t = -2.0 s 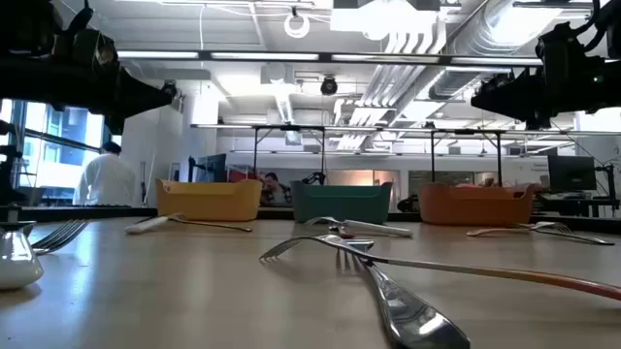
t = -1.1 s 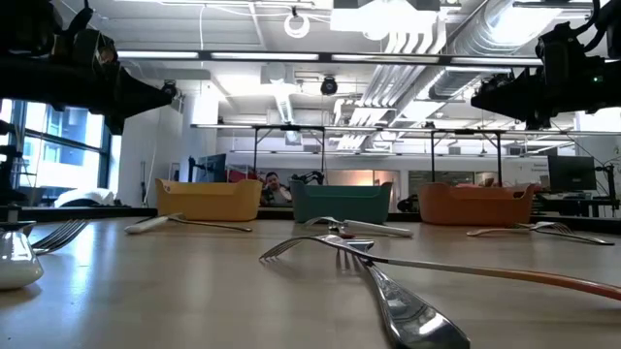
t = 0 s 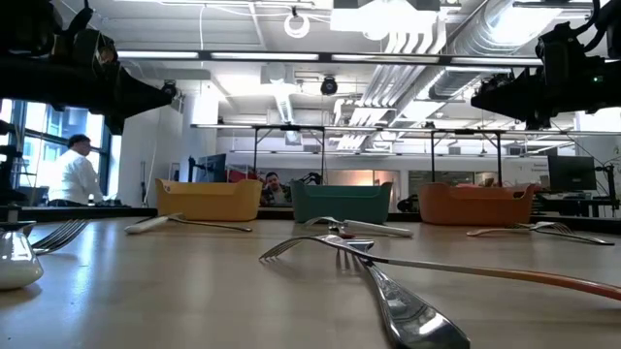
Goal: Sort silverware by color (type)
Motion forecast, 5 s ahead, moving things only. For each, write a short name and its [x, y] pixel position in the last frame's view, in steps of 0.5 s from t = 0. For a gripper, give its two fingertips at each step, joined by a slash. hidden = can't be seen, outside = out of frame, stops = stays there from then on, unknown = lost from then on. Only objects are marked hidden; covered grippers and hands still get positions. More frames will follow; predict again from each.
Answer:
fork with brown handle: [519, 230] [519, 230] [519, 230] [519, 230] [519, 230] [519, 230] [519, 230] [473, 195] [416, 151] [373, 141] [351, 181]
robot's right gripper: [471, 104]/[471, 104] [471, 104]/[471, 104] [471, 82]/[471, 82] [457, 81]/[457, 81] [462, 145]/[463, 148] [517, 205]/[512, 206] [522, 241]/[513, 238] [518, 242]/[517, 242] [446, 179]/[446, 179] [343, 130]/[343, 130] [339, 194]/[339, 194]

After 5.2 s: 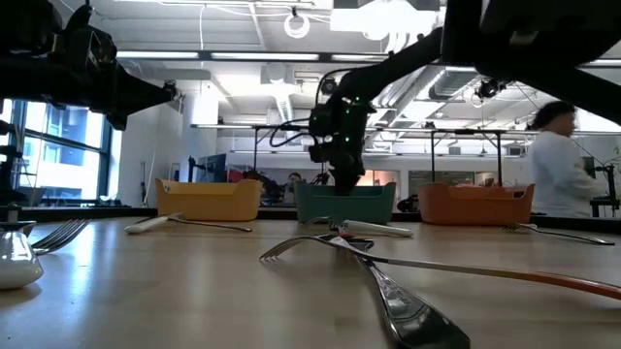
silver metal fork: [201, 224] [201, 224] [201, 224] [201, 224] [201, 224] [201, 224] [201, 224] [201, 224] [202, 224] [206, 197] [204, 176]
robot's left gripper: [170, 97]/[170, 97] [171, 89]/[171, 89] [171, 90]/[171, 90] [172, 91]/[172, 91] [179, 127]/[179, 127] [201, 154]/[201, 154] [202, 184]/[200, 183] [193, 214]/[186, 214] [183, 225]/[178, 226] [192, 202]/[192, 202] [204, 166]/[204, 166]
robot's right gripper: [340, 206]/[340, 206] [328, 191]/[330, 190] [305, 172]/[305, 172] [331, 126]/[331, 126] [357, 133]/[357, 133] [354, 125]/[354, 125] stops

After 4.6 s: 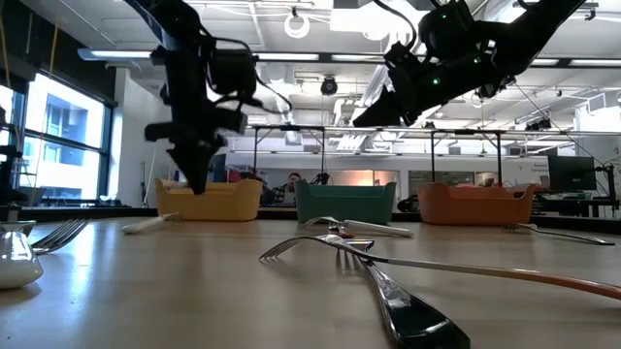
silver metal fork: [208, 190] [203, 173] hidden hidden hidden hidden hidden hidden hidden hidden hidden
fork with white handle: [361, 226] [361, 226] [361, 226] [361, 226] [361, 226] [361, 226] [361, 226] [361, 226] [361, 225] [393, 189] [447, 166]
robot's left gripper: [199, 188]/[199, 188] [202, 169]/[203, 169] [195, 197]/[196, 197] [200, 190]/[202, 191] [233, 147]/[234, 147] [242, 106]/[242, 105] [222, 100]/[222, 100] [219, 106]/[219, 106] stops
robot's right gripper: [353, 125]/[353, 125] [353, 125]/[353, 125] [353, 125]/[353, 125] [353, 124]/[353, 124] [352, 127]/[352, 127] [365, 140]/[367, 143] [363, 163]/[369, 168] [353, 222]/[360, 221] [357, 238]/[359, 238] [381, 197]/[382, 197] [456, 149]/[457, 148]

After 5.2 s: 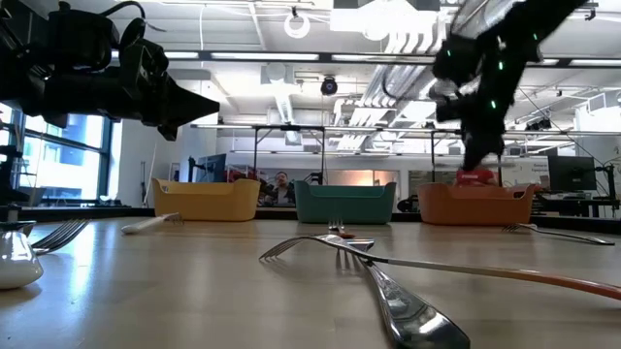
robot's left gripper: [219, 107]/[219, 107] [219, 107]/[219, 107] [219, 107]/[219, 107] [219, 108]/[219, 107] [225, 109]/[225, 109] [227, 112]/[227, 112] [202, 103]/[199, 102] [133, 78]/[114, 63] [65, 148]/[22, 136] [48, 180]/outside [57, 206]/[1, 206]
robot's right gripper: [469, 174]/[469, 173] [480, 191]/[480, 189] [477, 204]/[477, 202] [476, 205]/[476, 200] [451, 172]/[452, 171] [395, 132]/[395, 132] [389, 87]/[389, 87] [384, 76]/[383, 76] stops

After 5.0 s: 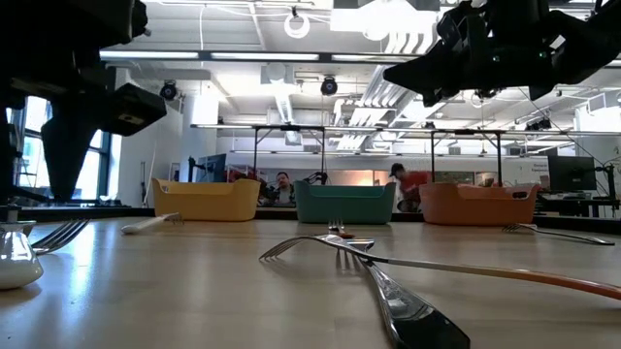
fork with white handle: [16, 255] [21, 255] [39, 253] [66, 219] [154, 144] [181, 134] [185, 143] [192, 145] [199, 154] [199, 159] [186, 156]
robot's left gripper: [58, 203]/[2, 202] [53, 239]/outside [46, 256]/[1, 262] [56, 229]/[46, 230] [159, 141]/[154, 140] [176, 141]/[173, 141] [182, 150]/[179, 149] [181, 154]/[179, 153] [198, 160]/[197, 160] [195, 165]/[195, 165] [185, 156]/[185, 156]
robot's right gripper: [383, 75]/[383, 75] [383, 74]/[383, 74] [383, 74]/[383, 74] [381, 87]/[381, 87] [371, 148]/[371, 148] [363, 164]/[363, 164] [364, 165]/[364, 165] [361, 163]/[361, 164] [361, 164]/[361, 164] [341, 161]/[341, 161] [293, 165]/[293, 165]

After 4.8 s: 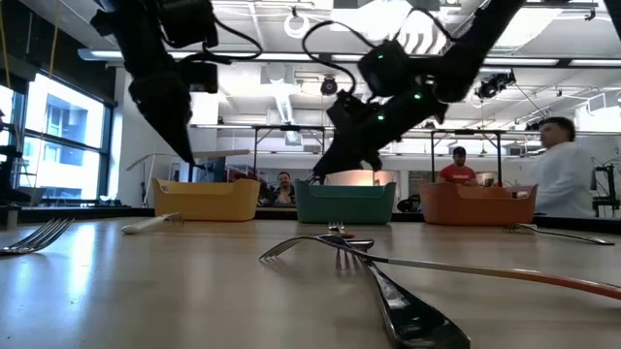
fork with white handle: [190, 156] [178, 155] [181, 152] [190, 141] [219, 122] [238, 95] [250, 81] [266, 72] [275, 67] [300, 66] [406, 132]
robot's left gripper: [189, 159]/[189, 159] [176, 155]/[176, 155] [185, 152]/[186, 152] [190, 140]/[191, 140] [226, 125]/[226, 124] [246, 92]/[246, 90] [256, 82]/[255, 81] [271, 72]/[270, 70] [277, 77]/[277, 74] [273, 95]/[272, 89] [269, 105]/[269, 102]
robot's right gripper: [312, 173]/[312, 173] [268, 159]/[268, 159] [265, 157]/[265, 157] [264, 154]/[264, 154] [272, 116]/[272, 116] [272, 95]/[274, 97] [268, 66]/[275, 77] [263, 44]/[267, 58] [264, 59]/[264, 61] [291, 57]/[292, 58] [409, 142]/[410, 142]

